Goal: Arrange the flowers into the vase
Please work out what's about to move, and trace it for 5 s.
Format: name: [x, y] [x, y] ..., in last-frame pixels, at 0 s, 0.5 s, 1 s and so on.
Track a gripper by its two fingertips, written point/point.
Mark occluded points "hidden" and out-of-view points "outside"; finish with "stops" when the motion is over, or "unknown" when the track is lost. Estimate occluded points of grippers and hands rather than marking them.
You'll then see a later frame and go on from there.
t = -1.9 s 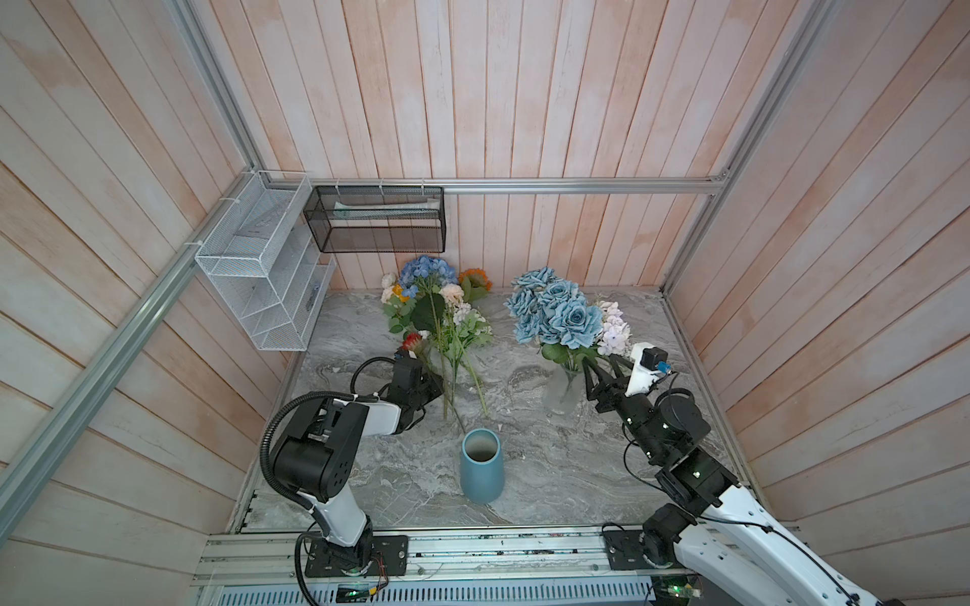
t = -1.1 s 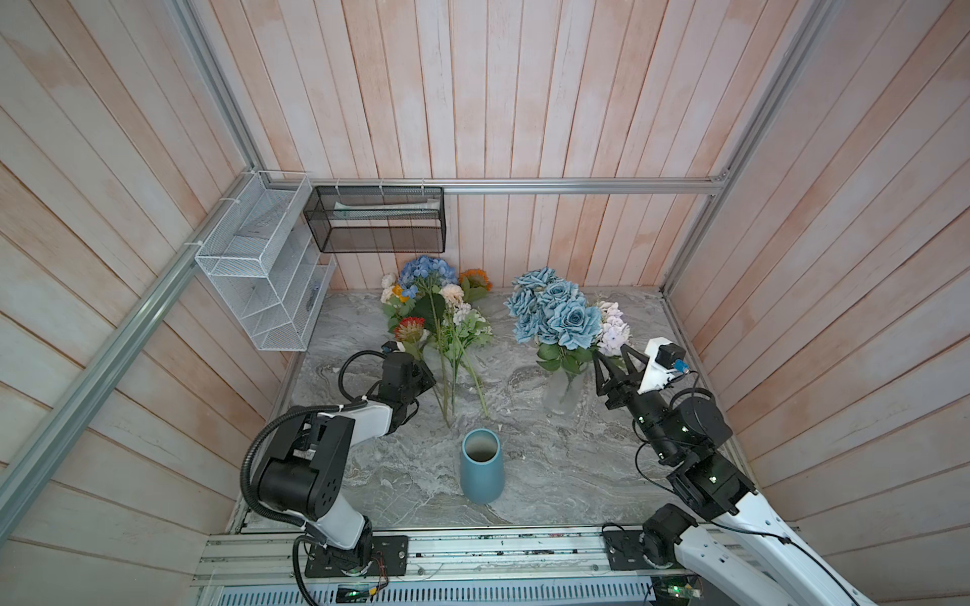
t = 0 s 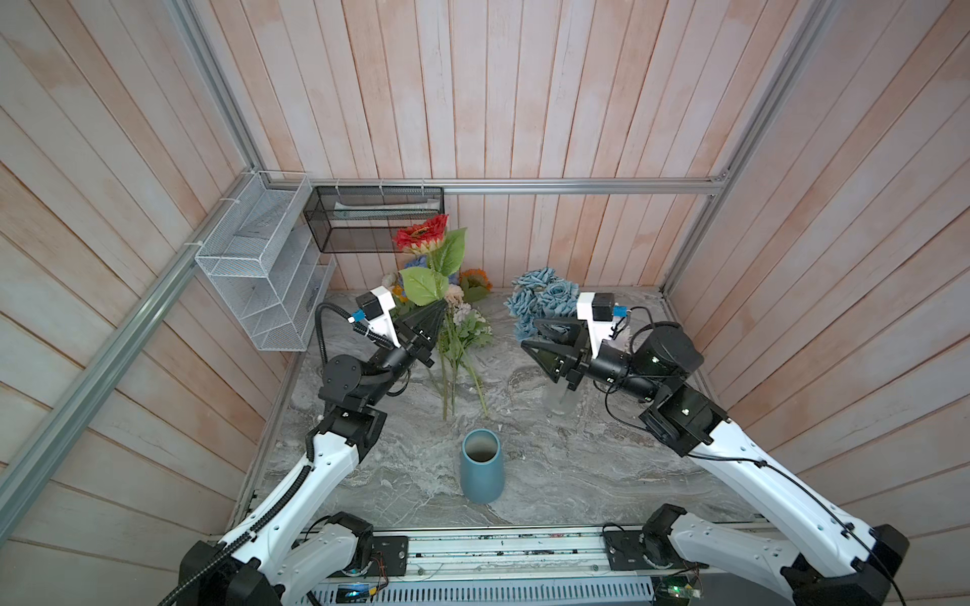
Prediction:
red flower with leafy stem: [430, 274] [487, 292] [494, 295] [497, 291] [534, 292] [597, 333] [637, 338] [632, 336] [621, 348] [607, 359] [586, 353]
robot's left gripper: [445, 301]/[445, 302] [486, 325]/[486, 326] [494, 330]/[495, 331] [491, 320]/[503, 343] [467, 333]/[490, 355] [497, 321]/[522, 342] [535, 323]/[553, 348] [542, 313]/[560, 338] [542, 313]/[561, 335] [549, 304]/[567, 326] [550, 304]/[568, 326]
robot's right gripper: [523, 343]/[533, 323] [487, 353]/[493, 333] [485, 346]/[488, 336] [486, 342]/[486, 341] [516, 333]/[517, 332] [569, 367]/[570, 366] [607, 358]/[609, 357] [599, 346]/[601, 345] [590, 344]/[591, 343] [582, 353]/[583, 352] [573, 352]/[574, 351]

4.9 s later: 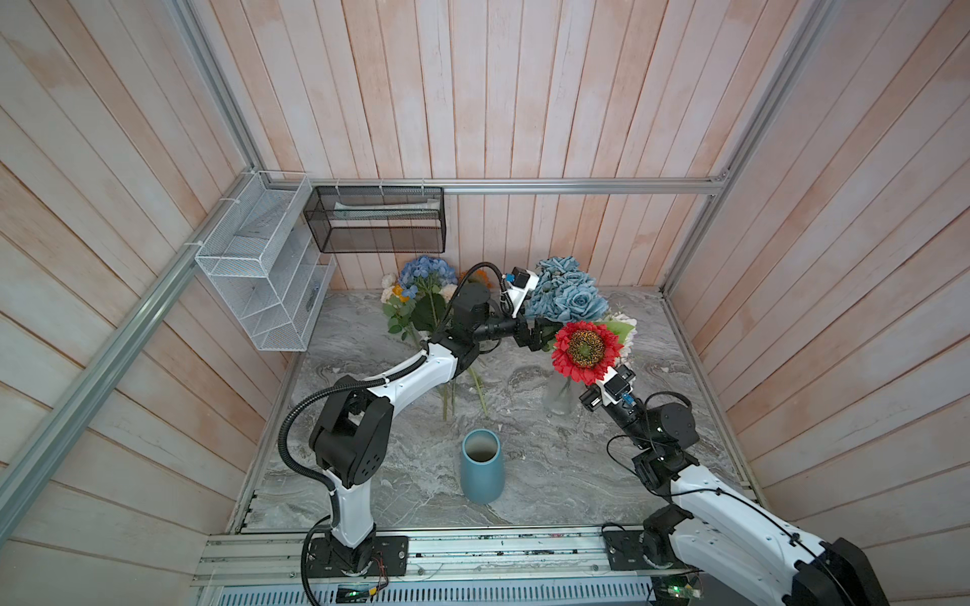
red flower with leafy stem: [588, 353] [580, 353] [575, 353] [583, 359] [589, 374] [591, 351] [583, 352] [576, 356] [572, 357] stops
robot's right gripper: [572, 352]/[574, 351] [574, 350]/[576, 349] [568, 356]/[569, 355] [570, 366]/[578, 360] [572, 366]/[576, 362] [568, 352]/[569, 352] [567, 362]/[570, 360] [569, 369]/[584, 361] [560, 359]/[569, 353] [570, 363]/[574, 361] [575, 371]/[591, 364]

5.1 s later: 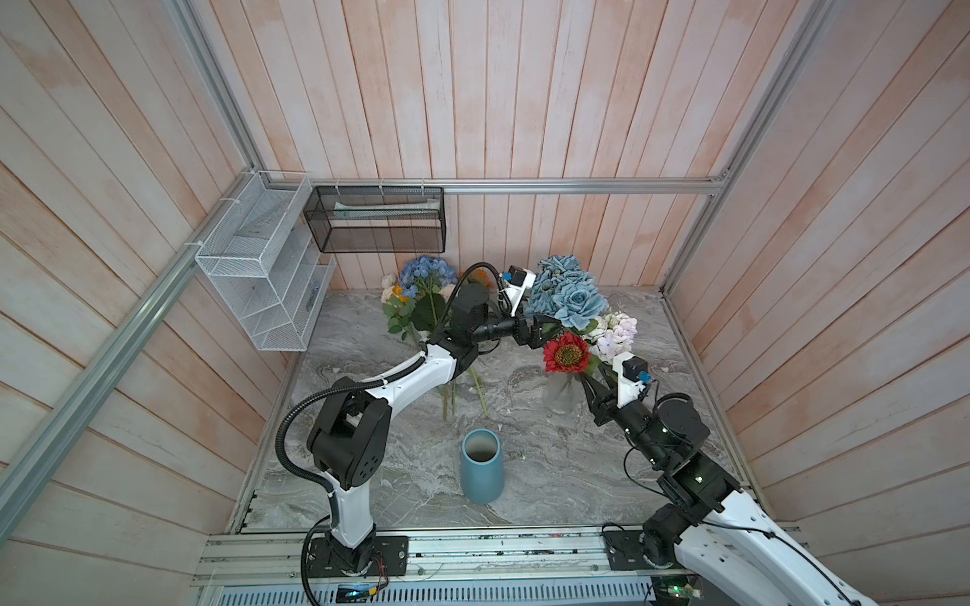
peach flower with long stem: [450, 330] [450, 330] [450, 330] [450, 330] [450, 330] [450, 330] [450, 330] [450, 330] [450, 330] [450, 330] [453, 291]
robot's left gripper: [547, 304]/[566, 322] [523, 324]/[546, 340] [455, 336]/[484, 342] [430, 359]/[452, 358] [430, 360]/[446, 359] [412, 365]/[426, 363] [414, 367]/[427, 364] [421, 343]/[438, 340] [450, 362]/[462, 360] [455, 361]/[457, 361] [456, 339]/[457, 339]
robot's right gripper: [580, 371]/[597, 364] [610, 344]/[640, 335] [613, 303]/[659, 300] [638, 314]/[680, 323] [640, 319]/[679, 330] [641, 318]/[680, 329] [645, 317]/[683, 329] stops

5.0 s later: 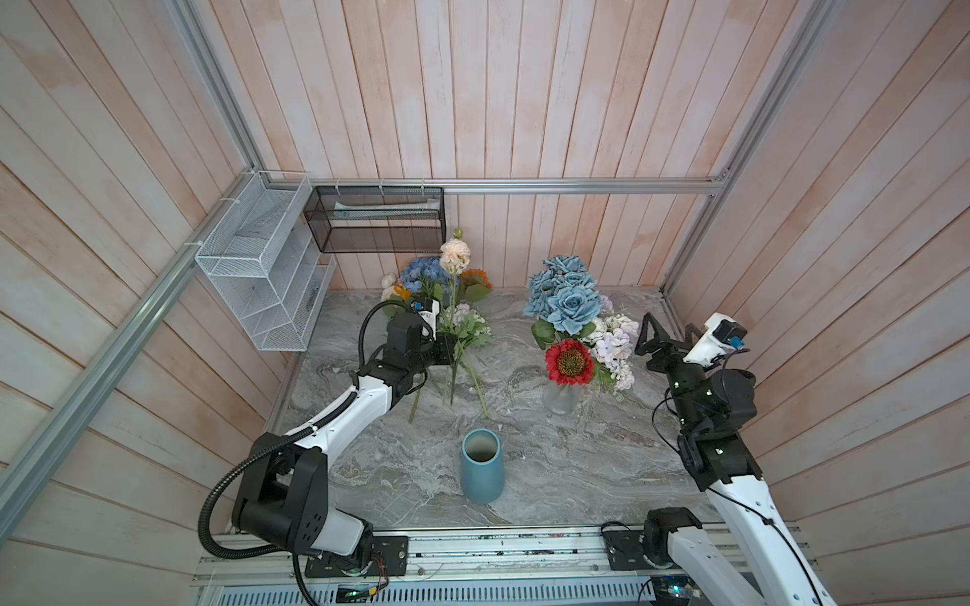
red flower with leafy stem: [568, 367] [568, 367] [568, 367] [568, 367] [568, 367] [569, 367] [571, 367] [573, 367] [567, 356] [561, 349] [554, 352]
peach flower with long stem: [453, 291] [482, 248] [541, 220] [585, 226] [598, 238] [621, 250] [655, 262] [688, 275] [695, 282] [700, 286] [708, 289]
robot's left gripper: [456, 339]/[457, 339] [476, 324]/[477, 325] [511, 317]/[512, 318] [527, 331]/[528, 332] [533, 335]/[536, 341] [526, 327]/[548, 367] [561, 366]/[587, 400] [560, 357]/[588, 390] [548, 333]/[582, 360] [539, 322]/[575, 344] [533, 329]/[569, 353]
robot's right gripper: [648, 315]/[687, 325] [632, 293]/[660, 291] [546, 313]/[565, 286] [535, 311]/[544, 292] [536, 305]/[537, 303] [579, 321]/[581, 319] [595, 331]/[597, 329] [633, 333]/[635, 332] [628, 330]/[631, 329] stops

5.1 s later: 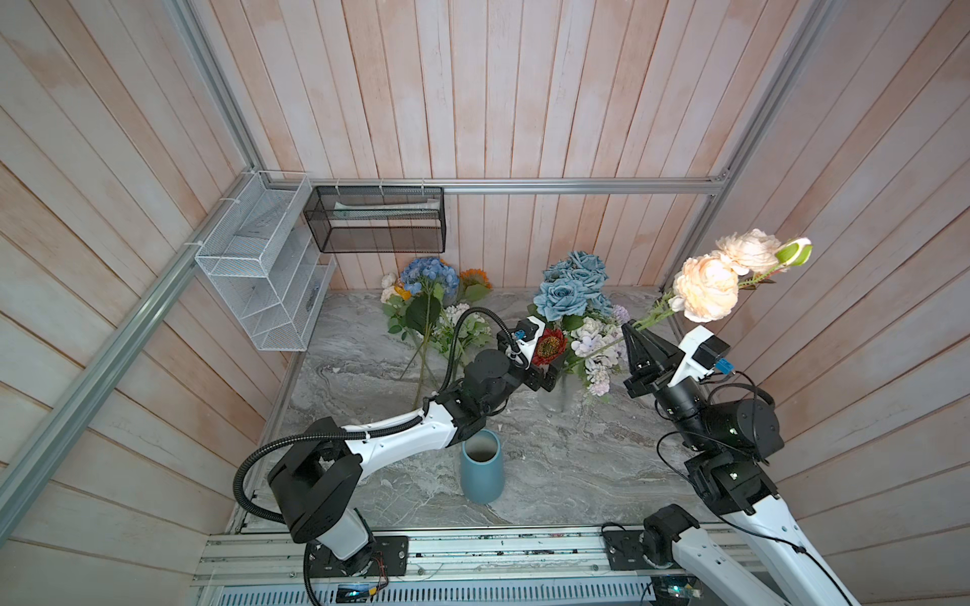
peach flower with long stem: [709, 289] [697, 278] [683, 283] [677, 283] [666, 291] [648, 304] [648, 322] [642, 326] [606, 331] [595, 338] [581, 336]
pale lilac flower cluster: [596, 353] [592, 354] [593, 354] [594, 353] [594, 353] [592, 353] [590, 354] [587, 356] [580, 360] [577, 363] [571, 364]
robot's left gripper: [531, 328]/[567, 352] [520, 315]/[557, 336] [530, 337]/[565, 362] [526, 347]/[556, 376] [526, 347]/[556, 376] [524, 343]/[555, 372] [528, 322]/[561, 349] [527, 321]/[560, 348] [525, 320]/[558, 347] [524, 318]/[557, 345] [512, 320]/[546, 346]
robot's right gripper: [624, 324]/[627, 322] [612, 316]/[614, 315] [625, 326]/[628, 325] [612, 320]/[614, 318] [605, 323]/[608, 321] [594, 333]/[597, 331] [585, 347]/[598, 338] [592, 339]/[594, 337] [570, 347]/[572, 346] [562, 354]/[580, 342] [563, 340]/[564, 339]

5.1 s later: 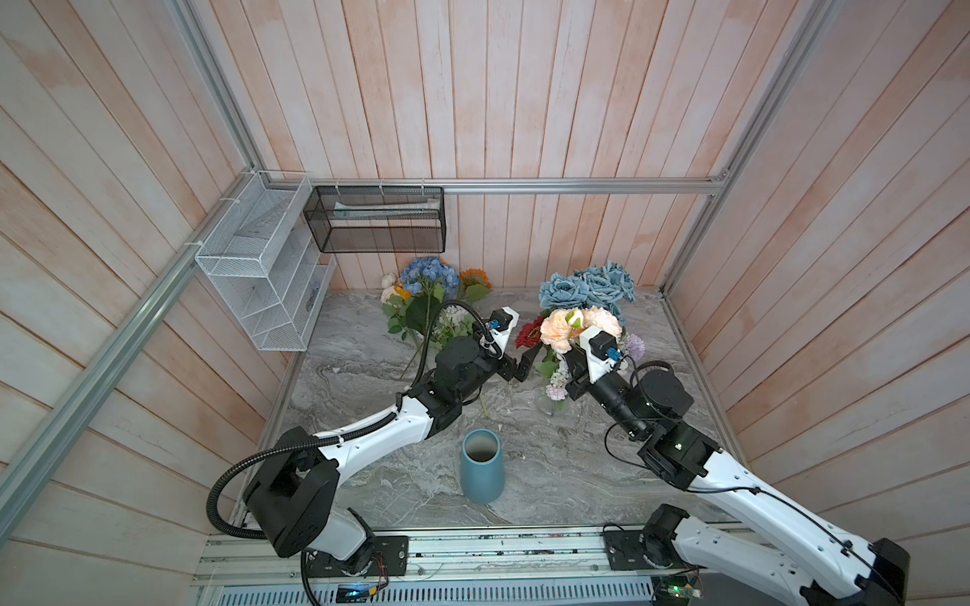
peach flower with long stem: [577, 335] [558, 334] [564, 336] [565, 344] [563, 350] [559, 355] [557, 356] [556, 356] [563, 355] [573, 353] [577, 350]
pale lilac flower cluster: [570, 364] [561, 363] [567, 364] [571, 364] [577, 364] [587, 364] [591, 364] [591, 364] [594, 361] stops
robot's left gripper: [506, 320]/[541, 344] [483, 322]/[518, 341] [482, 321]/[517, 339] [481, 320]/[517, 338] [471, 318]/[507, 332] [467, 325]/[502, 336] [463, 328]/[498, 338] [461, 331]/[495, 340] [459, 334]/[493, 342] stops
robot's right gripper: [557, 338]/[559, 337] [541, 340]/[542, 338] [550, 341]/[554, 339] [543, 357]/[569, 341] [579, 383]/[607, 367] [558, 424]/[583, 415] [558, 398]/[594, 392] [552, 394]/[585, 380] [552, 373]/[586, 362] [548, 365]/[580, 355] [555, 361]/[580, 354]

